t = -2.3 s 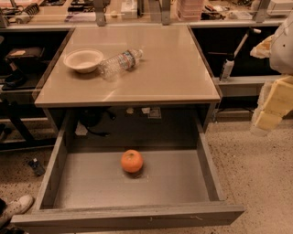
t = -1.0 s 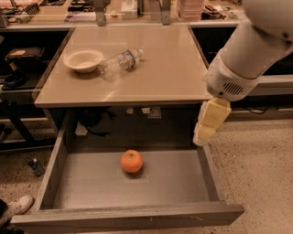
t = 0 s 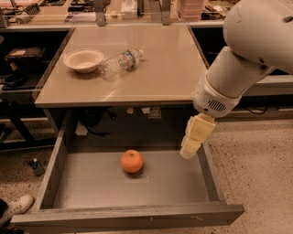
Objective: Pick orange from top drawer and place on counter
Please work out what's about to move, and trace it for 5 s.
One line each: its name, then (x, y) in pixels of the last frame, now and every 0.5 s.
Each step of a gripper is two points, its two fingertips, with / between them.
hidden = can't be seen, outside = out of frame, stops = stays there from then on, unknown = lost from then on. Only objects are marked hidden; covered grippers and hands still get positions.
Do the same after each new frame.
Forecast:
robot gripper: (185, 156)/(193, 96) (163, 170)/(169, 109) (141, 180)/(147, 120) (136, 180)/(142, 123) (130, 180)/(138, 127) (128, 181)/(136, 130) (128, 182)/(137, 135) (126, 184)/(137, 139) (125, 184)/(136, 141) (125, 178)/(132, 147) (125, 173)/(129, 153)

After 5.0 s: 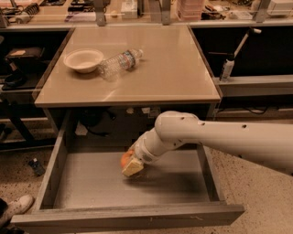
orange: (131, 161) (134, 158) (143, 147) (152, 130) (157, 106) (161, 85) (159, 77) (157, 75) stops
robot gripper: (125, 173)/(129, 153) (127, 170)/(132, 149) (134, 159)/(140, 138) (142, 140)/(148, 121) (148, 116)/(153, 97) (152, 94)/(156, 76) (152, 86)/(156, 69) (150, 82)/(154, 66) (149, 80)/(153, 65) (149, 81)/(153, 65) (149, 82)/(156, 60)

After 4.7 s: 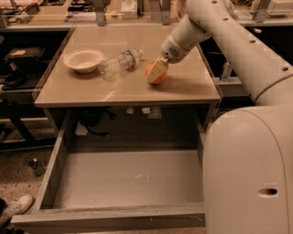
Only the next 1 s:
robot gripper: (149, 81)/(153, 65) (149, 83)/(158, 58) (149, 85)/(162, 52)

